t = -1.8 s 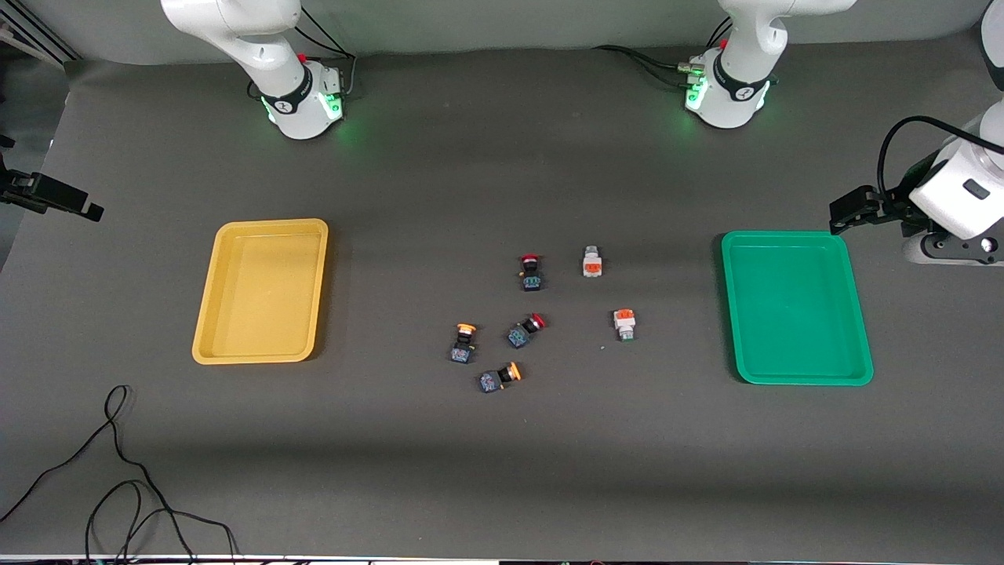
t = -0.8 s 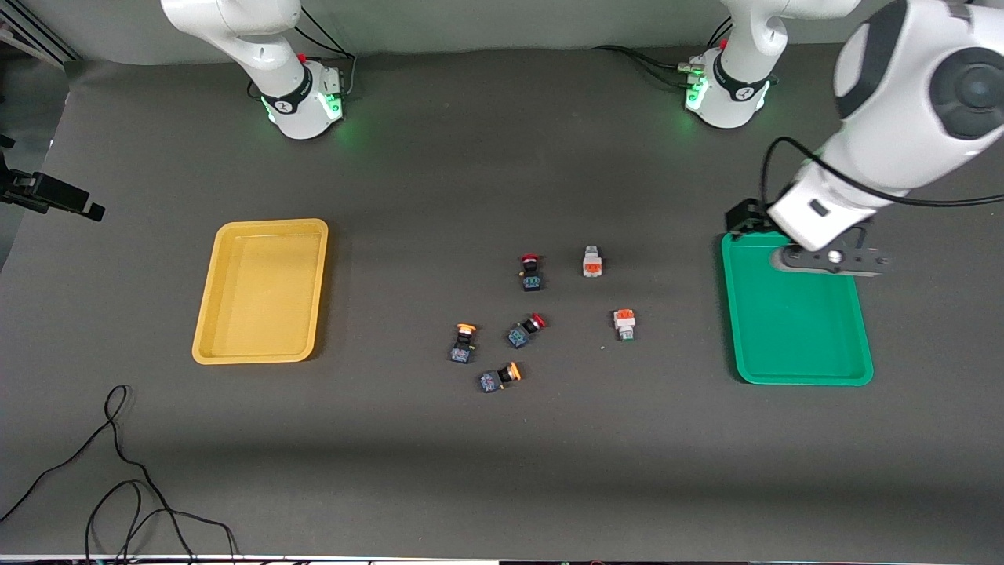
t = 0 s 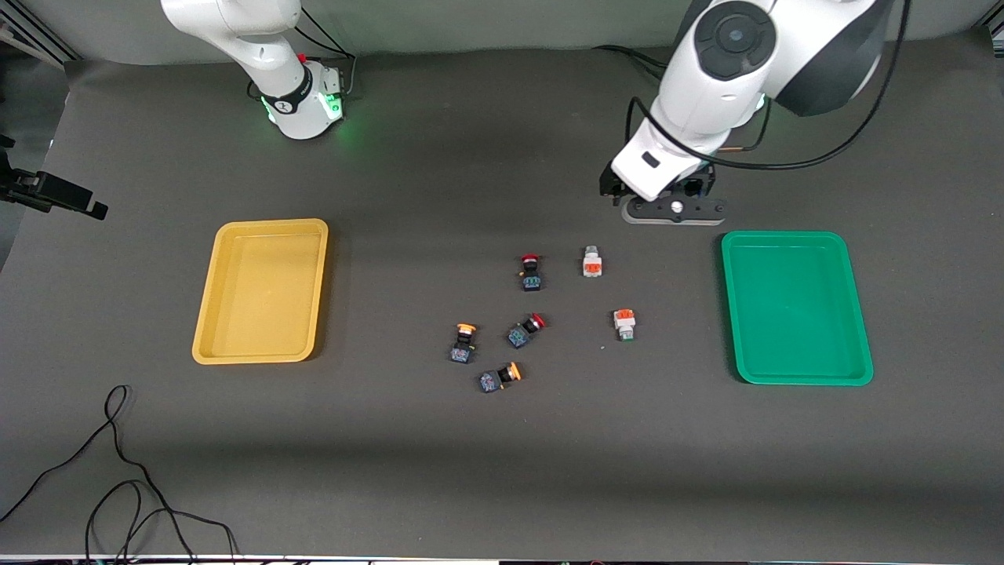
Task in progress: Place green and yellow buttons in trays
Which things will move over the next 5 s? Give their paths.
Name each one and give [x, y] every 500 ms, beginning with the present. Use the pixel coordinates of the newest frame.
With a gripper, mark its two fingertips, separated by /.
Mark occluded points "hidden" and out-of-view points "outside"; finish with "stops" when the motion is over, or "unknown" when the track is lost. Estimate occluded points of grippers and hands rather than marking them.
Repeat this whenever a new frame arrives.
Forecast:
white button switch with orange block: [591, 262] [591, 262] [591, 262] hidden hidden hidden hidden [816, 268] [803, 280] [784, 297] [770, 307]
robot's left gripper: [616, 201]/[672, 202] [581, 227]/[630, 228] [573, 259]/[614, 259] [575, 268]/[614, 268] [586, 270]/[603, 269] [589, 280]/[607, 277] [625, 267]/[648, 261] [749, 282]/[773, 276] [847, 305]/[870, 303] [778, 313]/[797, 312] [760, 319]/[780, 318]
robot's right gripper: [54, 207]/[104, 214] [54, 207]/[105, 214] [55, 207]/[106, 214] [56, 207]/[106, 214] [56, 207]/[106, 214] [56, 207]/[106, 214] [78, 225]/[131, 229] [165, 279]/[215, 288] [298, 331]/[346, 339] [378, 359]/[422, 365] [427, 356]/[468, 361]

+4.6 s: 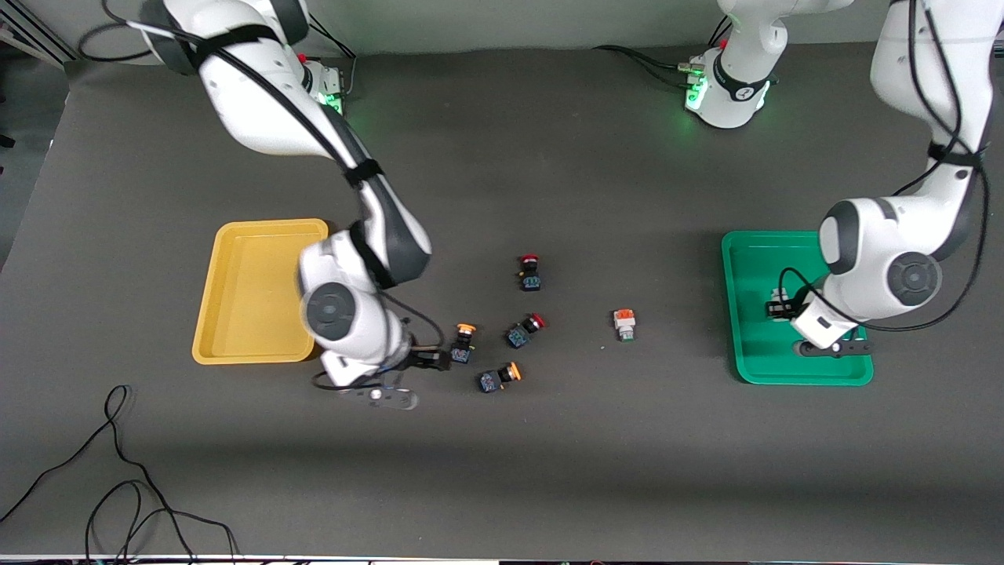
white button switch with orange block: [624, 323] [624, 323] [624, 323] [624, 323] [624, 323] [624, 323] hidden hidden hidden hidden [869, 305]
yellow-capped black button: [463, 342] hidden hidden hidden hidden [318, 325] [255, 328] [246, 322] [243, 316] [234, 314] [234, 314]
robot's left gripper: [770, 315]/[789, 314] [759, 320]/[786, 319] [791, 314]/[840, 312] [821, 312]/[876, 311] [689, 309]/[743, 303] [617, 331]/[662, 325] [612, 325]/[653, 320] [610, 321]/[641, 318] [623, 333]/[641, 330] [691, 309]/[714, 304] [850, 301]/[873, 298]
robot's right gripper: [397, 360]/[440, 366] [432, 353]/[473, 358] [445, 344]/[483, 346] [448, 352]/[468, 352] [425, 357]/[446, 358] [312, 332]/[335, 334] [244, 331]/[266, 331] [242, 326]/[262, 325] [240, 319]/[259, 319] [223, 317]/[248, 317] [215, 315]/[255, 315]

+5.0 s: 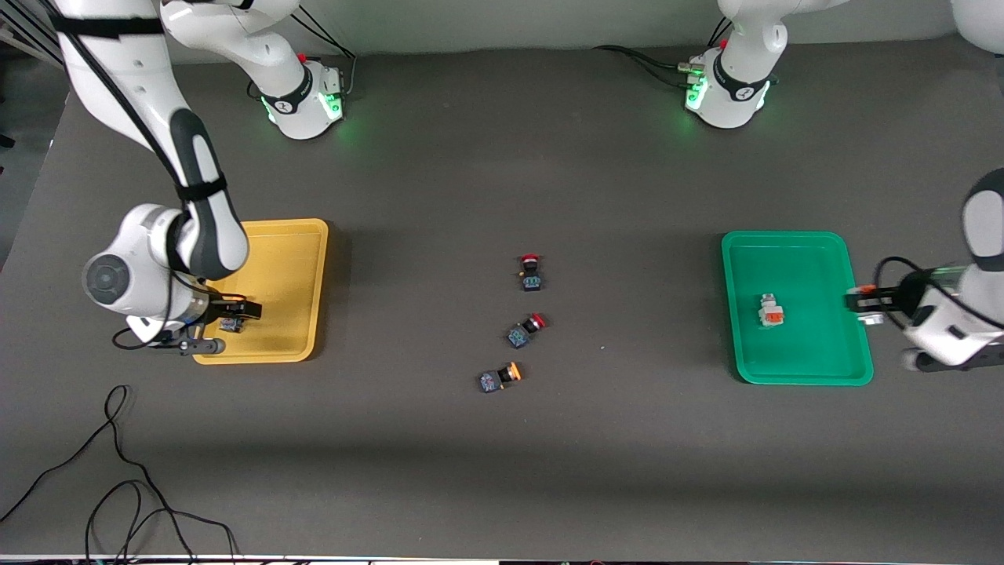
white button switch with orange block: [869, 304] [851, 306] [832, 307] [817, 308] stops
yellow-capped black button: [499, 377] [499, 377] [499, 377] [499, 377] [499, 377] [499, 377] [490, 375] [481, 373] [391, 352] [297, 323] [277, 314]
robot's left gripper: [847, 301]/[870, 298] [818, 313]/[837, 312] [811, 306]/[832, 305] [843, 305]/[891, 304] [911, 283]/[972, 282] [901, 240]/[968, 242] [854, 218]/[922, 220] [842, 217]/[910, 221] stops
robot's right gripper: [215, 315]/[255, 315] [238, 327]/[280, 334] [329, 367]/[366, 389] [400, 389]/[435, 412] [447, 376]/[479, 401] [472, 362]/[504, 386] [475, 371]/[497, 388] [471, 376]/[491, 390] [374, 362]/[401, 370] [276, 332]/[304, 333] [258, 327]/[285, 325]

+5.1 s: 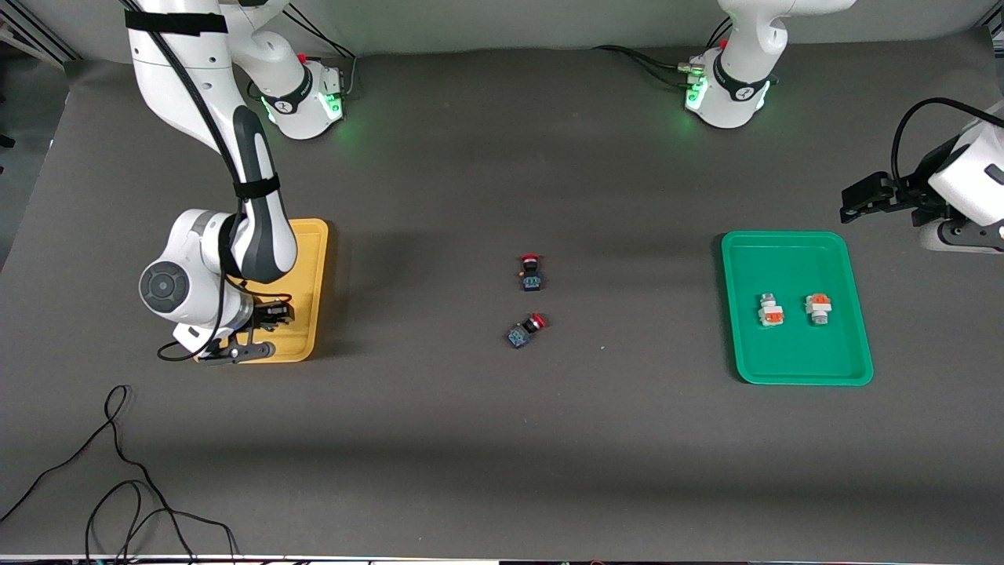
robot's right gripper: [258, 324]/[284, 320] [244, 325]/[269, 316] [235, 328]/[260, 318] [256, 332]/[281, 323] [249, 333]/[288, 318] [242, 327]/[280, 313] [181, 302]/[221, 289] [93, 254]/[147, 247] [44, 217]/[101, 224] [63, 218]/[120, 225] [51, 214]/[107, 221]

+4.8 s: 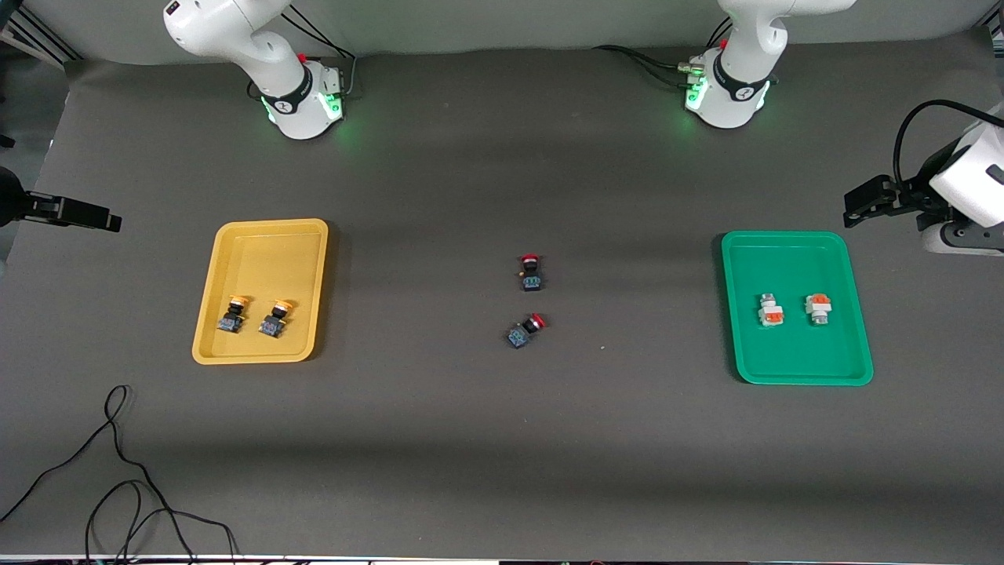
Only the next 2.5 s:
robot's right gripper: [61, 217]/[117, 224] [54, 206]/[112, 212] [64, 195]/[119, 201] [75, 191]/[130, 196] [70, 197]/[125, 202] [54, 202]/[110, 208]

